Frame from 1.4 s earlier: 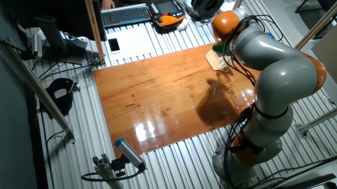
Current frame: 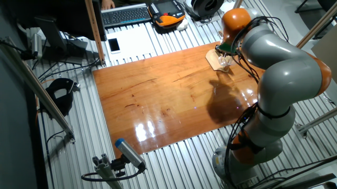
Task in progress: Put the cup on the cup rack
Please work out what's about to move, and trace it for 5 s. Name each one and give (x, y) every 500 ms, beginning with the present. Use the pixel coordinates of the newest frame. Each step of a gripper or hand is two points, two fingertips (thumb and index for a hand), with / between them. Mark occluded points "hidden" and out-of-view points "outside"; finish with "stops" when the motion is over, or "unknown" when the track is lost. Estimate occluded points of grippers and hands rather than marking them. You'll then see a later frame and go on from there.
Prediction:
robot gripper: (220, 55)/(223, 57) (220, 55)/(224, 57) (220, 55)/(224, 57) (221, 55)/(224, 57) (221, 55)/(225, 57) (222, 56)/(225, 58) (222, 56)/(225, 58) (220, 56)/(228, 61) (219, 54)/(230, 61) (218, 55)/(229, 59) (216, 56)/(228, 56)

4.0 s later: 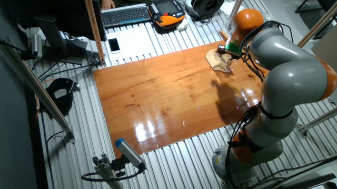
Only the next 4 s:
robot gripper: (219, 54)/(230, 61) (218, 55)/(229, 59) (216, 56)/(228, 56) (215, 57)/(227, 55) (214, 58)/(225, 54) (212, 59)/(221, 54) (210, 61)/(219, 54) stops
human hand: (114, 7)/(110, 9) (114, 7)/(110, 9) (115, 7)/(110, 9) (115, 7)/(110, 9) (115, 7)/(110, 9) (115, 7)/(110, 9) (128, 5)/(126, 9) (139, 3)/(138, 9) (138, 5)/(137, 11)

